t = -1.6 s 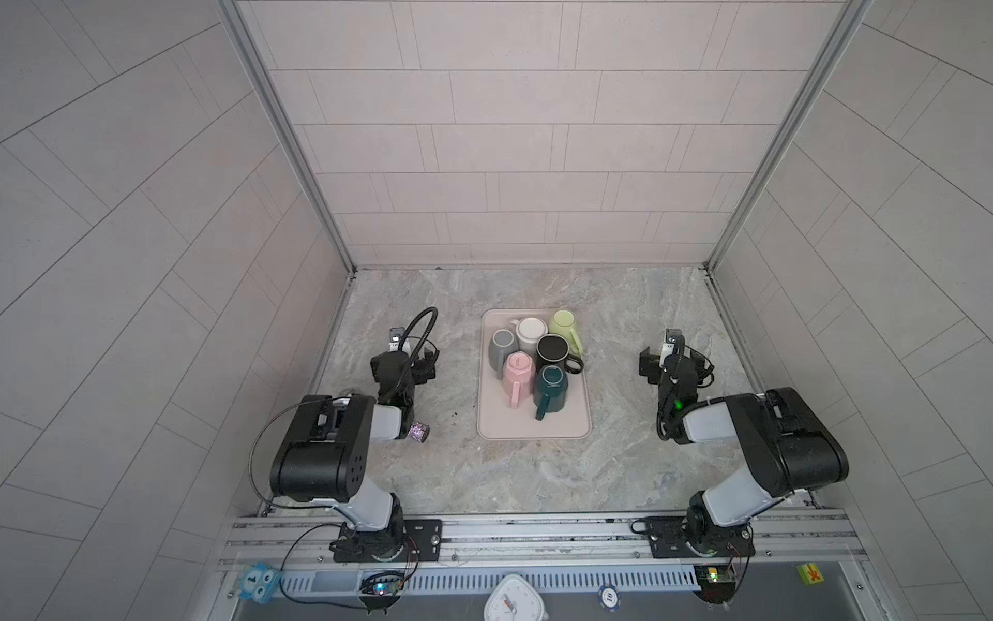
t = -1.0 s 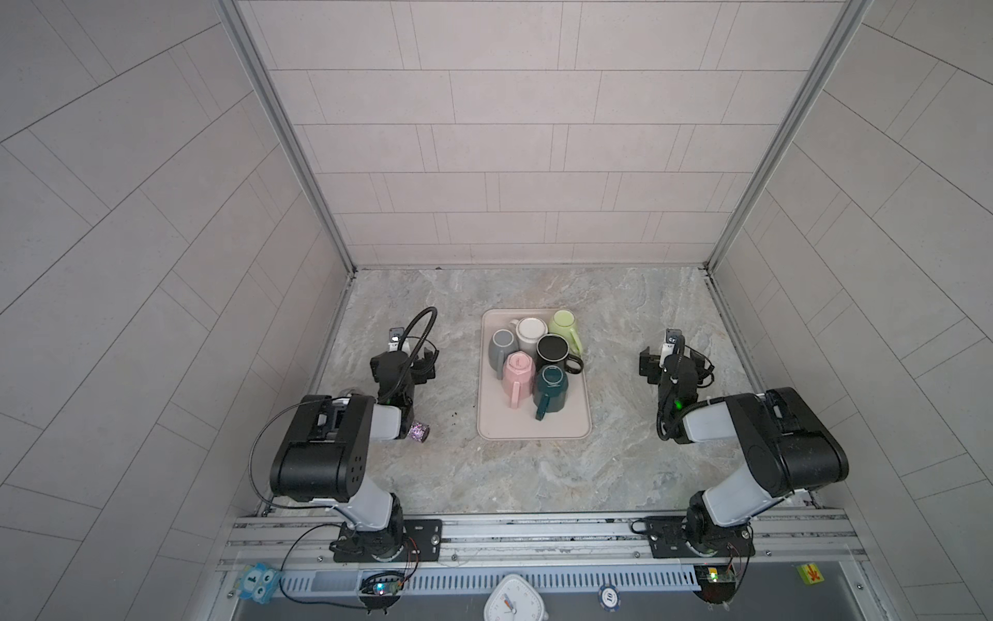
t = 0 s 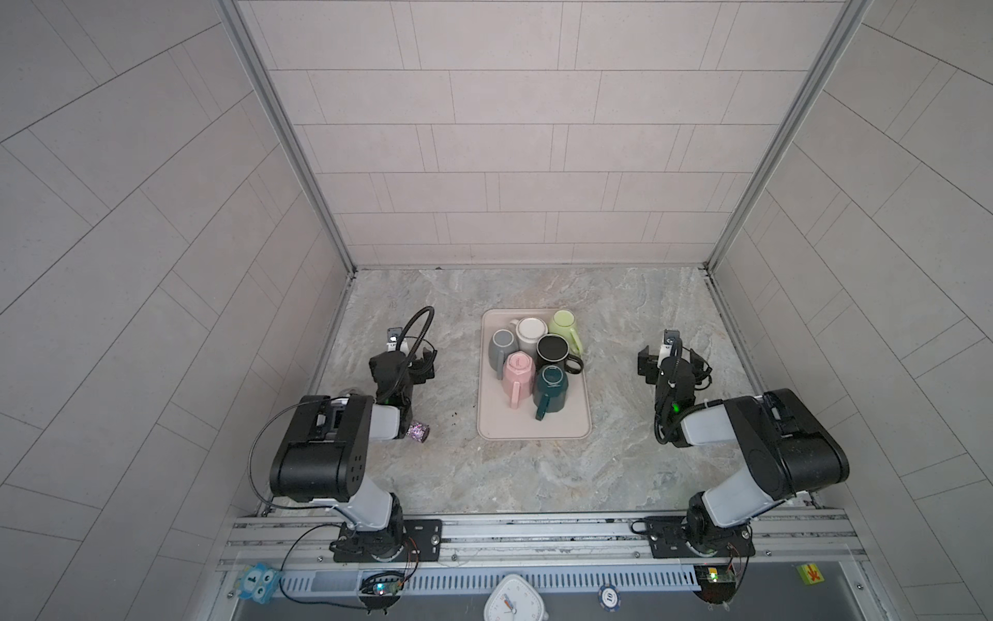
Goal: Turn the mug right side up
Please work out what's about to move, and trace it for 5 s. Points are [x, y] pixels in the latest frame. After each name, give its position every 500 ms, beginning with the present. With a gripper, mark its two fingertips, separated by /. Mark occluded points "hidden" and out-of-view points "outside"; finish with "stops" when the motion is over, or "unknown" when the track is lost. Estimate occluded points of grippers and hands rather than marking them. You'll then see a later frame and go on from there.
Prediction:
left gripper: [375, 360]/[434, 352] [379, 351]/[444, 342] [383, 349]/[453, 340] [386, 376]/[454, 366] [384, 388]/[452, 376] [382, 392]/[450, 379] [380, 395]/[447, 383] stops
right gripper: [641, 352]/[701, 360] [638, 335]/[703, 342] [630, 331]/[698, 336] [600, 381]/[666, 374] [570, 410]/[625, 392] [549, 413]/[597, 394] [536, 408]/[580, 393] [531, 404]/[573, 389] [541, 404]/[576, 386] [554, 404]/[582, 383] [563, 405]/[586, 384]

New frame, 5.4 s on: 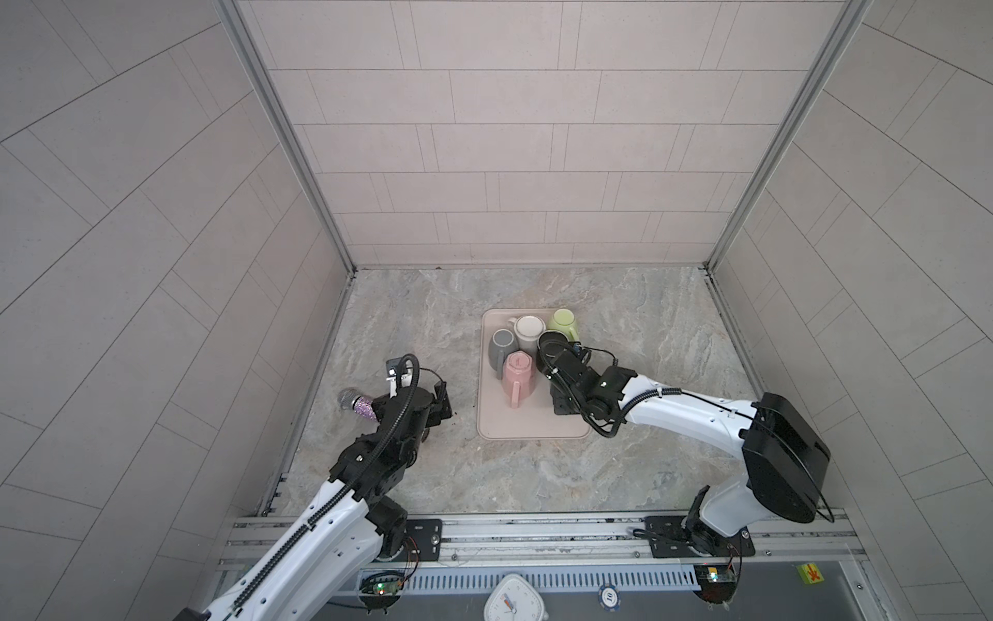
dark teal mug: [566, 385] [566, 385] [566, 384] [566, 383] [566, 382] [566, 382] [568, 382] [564, 370] [560, 357] [559, 342] [559, 324]
left gripper: [380, 399]/[445, 387] [380, 400]/[445, 388] [380, 401]/[444, 390] [379, 402]/[442, 390] [379, 402]/[442, 390] [379, 402]/[442, 390] [382, 402]/[444, 390] [414, 398]/[459, 390] [448, 393]/[477, 386] [483, 386]/[505, 369] [512, 378]/[529, 352]
right gripper: [559, 405]/[586, 387] [564, 407]/[585, 392] [569, 407]/[582, 397] [572, 407]/[579, 402] [573, 405]/[579, 402] [574, 405]/[579, 402] [579, 407]/[583, 404] [571, 395]/[576, 391] [564, 382]/[569, 377] [563, 366]/[566, 362] [562, 349]/[565, 345]

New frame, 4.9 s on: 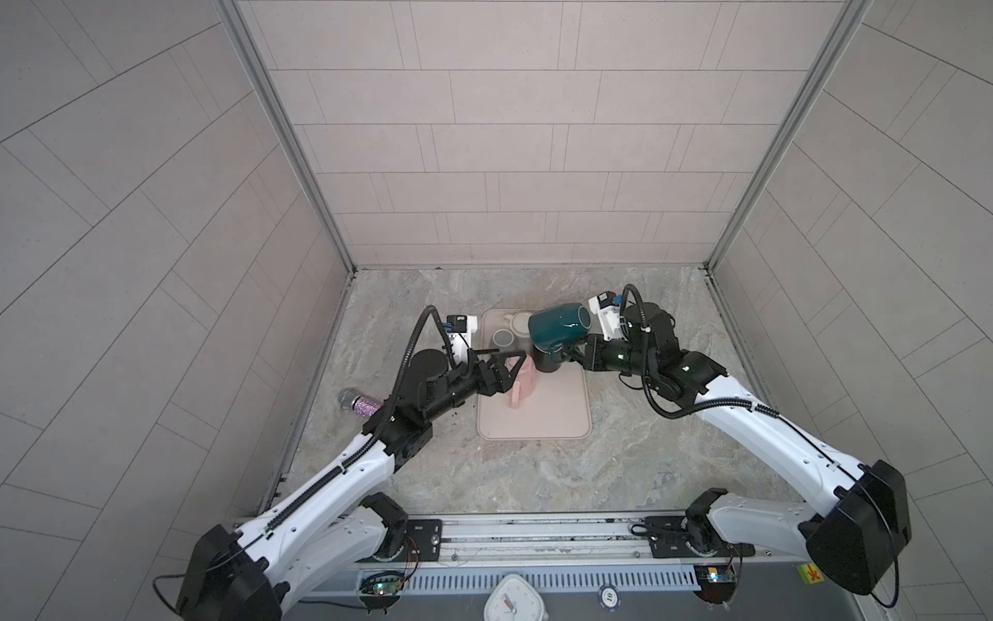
dark teal mug: [559, 328] [559, 311] stops
left gripper: [509, 379]/[526, 354] [523, 371]/[538, 345] [536, 356]/[548, 333] [551, 343]/[560, 327] [554, 336]/[561, 326] [552, 334]/[558, 326] [551, 333]/[555, 327] stops
right gripper: [562, 352]/[565, 348] [561, 338]/[564, 333] [560, 327]/[563, 323] stops

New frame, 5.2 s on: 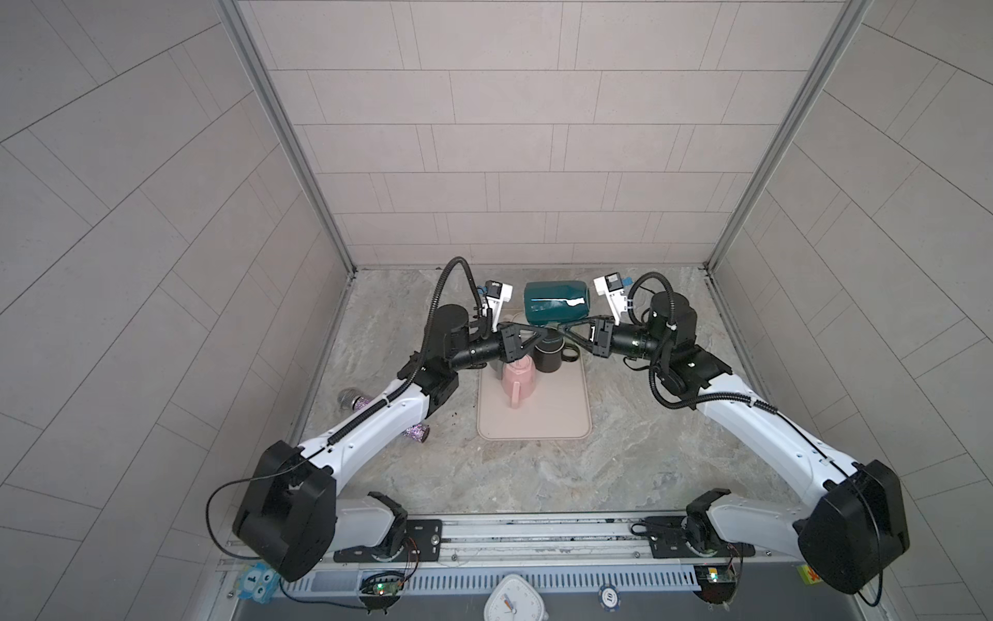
dark teal mug: [557, 304] [553, 306] [553, 307] [552, 308] [546, 310] [534, 308] [514, 305] [490, 308] [462, 320] [448, 331] [445, 331]
left gripper: [545, 335]/[549, 329] [541, 337]/[546, 331] [540, 338]/[545, 331] [538, 338]/[542, 331] [532, 339]/[536, 333] [520, 338]/[523, 332] [502, 335]/[506, 329] [480, 337]/[483, 331] [454, 348]/[457, 342] [438, 352]/[443, 349] [434, 349]/[439, 348]
right gripper: [559, 329]/[562, 324] [557, 335]/[558, 327] [559, 339]/[557, 328] [561, 341]/[558, 328] [563, 345]/[559, 331] [567, 348]/[562, 337] [577, 357]/[572, 348] [590, 372]/[585, 365] [595, 386]/[592, 380] [598, 393]/[595, 387] [599, 395]/[596, 388]

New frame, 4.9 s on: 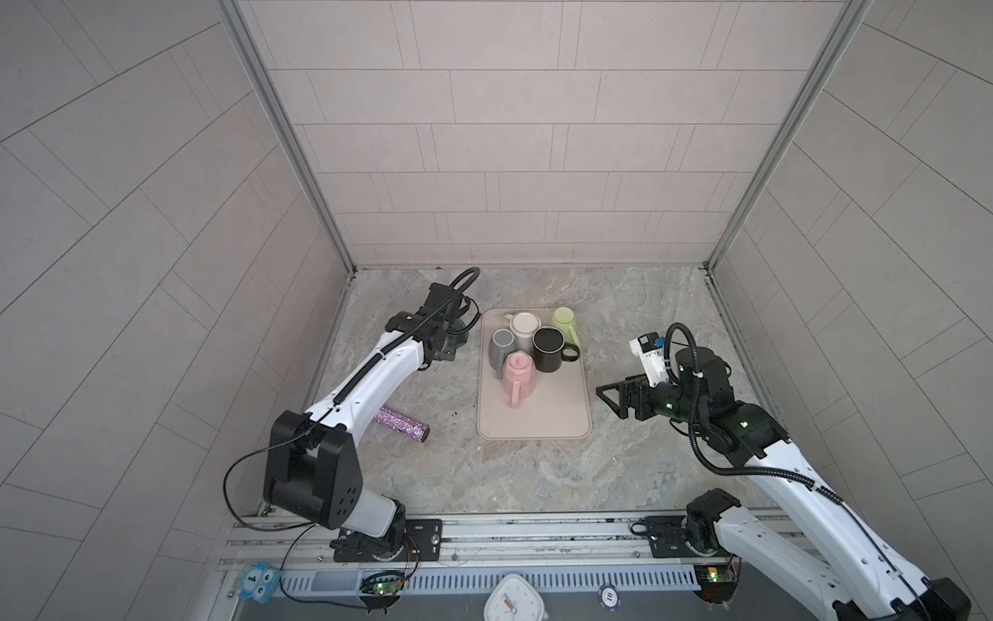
left gripper: [434, 349]/[439, 348] [433, 348]/[437, 348] [431, 348]/[436, 348] [430, 346]/[435, 346] [430, 346]/[434, 346] [427, 342]/[439, 348] [424, 337]/[445, 348] [420, 332]/[450, 348] [418, 330]/[451, 348] [416, 328]/[453, 348] [412, 352]/[457, 376]

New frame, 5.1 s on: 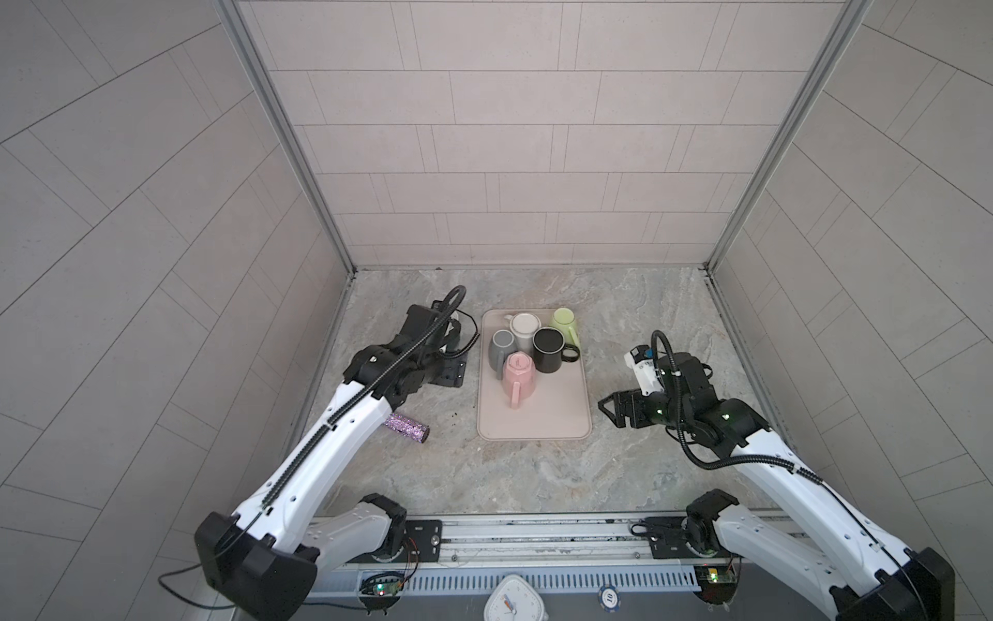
left gripper: [411, 357]/[458, 382] [411, 390]/[456, 391] [420, 404]/[457, 404] stops
right gripper: [605, 413]/[597, 402] [555, 411]/[577, 399] [524, 404]/[551, 386] [509, 401]/[537, 385] [511, 399]/[532, 388] [512, 399]/[527, 392] [513, 399]/[523, 395] [517, 396]/[523, 393] stops

